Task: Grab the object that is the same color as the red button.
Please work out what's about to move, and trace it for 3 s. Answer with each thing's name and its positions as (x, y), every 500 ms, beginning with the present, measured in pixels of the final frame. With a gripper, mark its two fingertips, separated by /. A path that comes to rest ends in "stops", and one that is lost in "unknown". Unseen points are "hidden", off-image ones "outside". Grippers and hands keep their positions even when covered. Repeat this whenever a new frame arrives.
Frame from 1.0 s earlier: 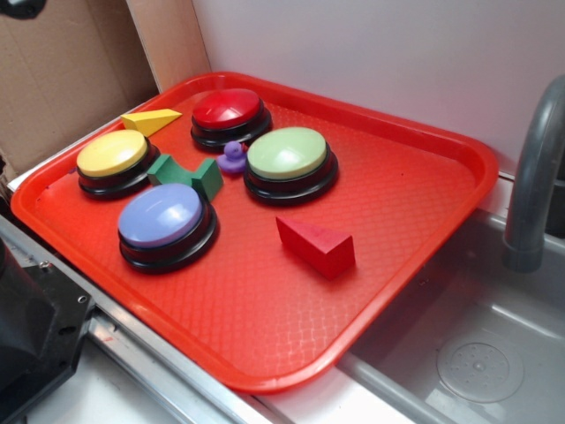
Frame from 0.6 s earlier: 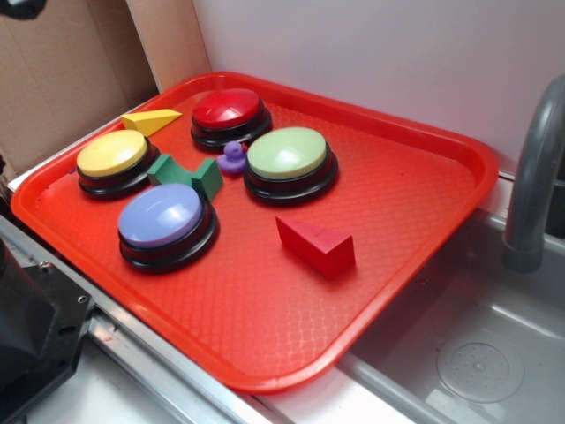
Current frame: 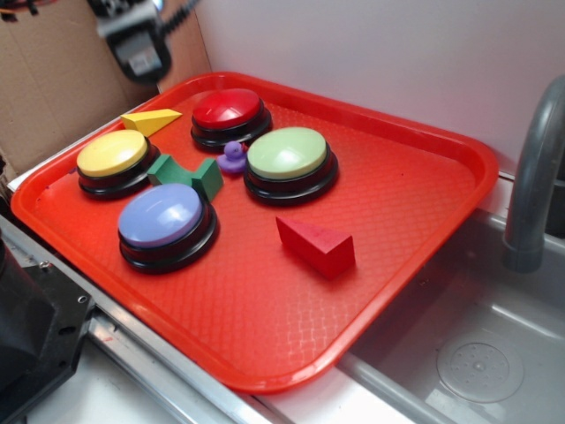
red triangular block: (318, 246) (318, 246) (318, 246) (318, 246) (318, 245) (264, 170) (209, 112)
robot's right gripper: (170, 27)/(173, 76) (297, 107)/(255, 167) (344, 204)/(292, 253) (366, 246)/(318, 292) (358, 257)/(329, 287) (296, 176)/(283, 208) (202, 89)/(214, 113)

